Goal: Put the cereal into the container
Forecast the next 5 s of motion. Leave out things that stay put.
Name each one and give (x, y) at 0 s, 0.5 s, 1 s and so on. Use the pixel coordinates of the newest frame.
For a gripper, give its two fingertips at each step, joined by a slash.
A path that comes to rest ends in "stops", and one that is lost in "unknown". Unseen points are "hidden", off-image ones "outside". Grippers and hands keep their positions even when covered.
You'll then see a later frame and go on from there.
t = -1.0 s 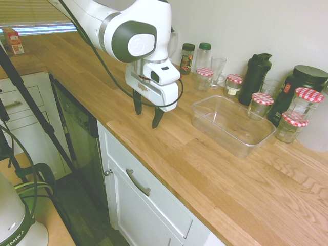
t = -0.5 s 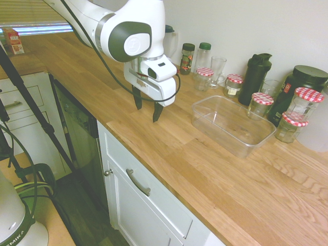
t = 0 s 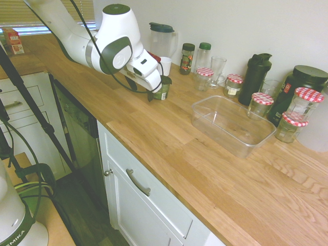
green cereal cup: (161, 88) (161, 88) (160, 86) (159, 85) (159, 84) (168, 79) (190, 69) (214, 73) (227, 89) (230, 100) (239, 97)
gripper: (149, 100)/(135, 90) (159, 96)/(145, 88) (162, 93)/(148, 86) (165, 90)/(151, 84) (165, 87)/(151, 82) (164, 86)/(152, 81) (187, 72)/(174, 68) (226, 70)/(211, 65) (234, 89)/(219, 81) (236, 104)/(224, 93) (247, 101)/(235, 90)

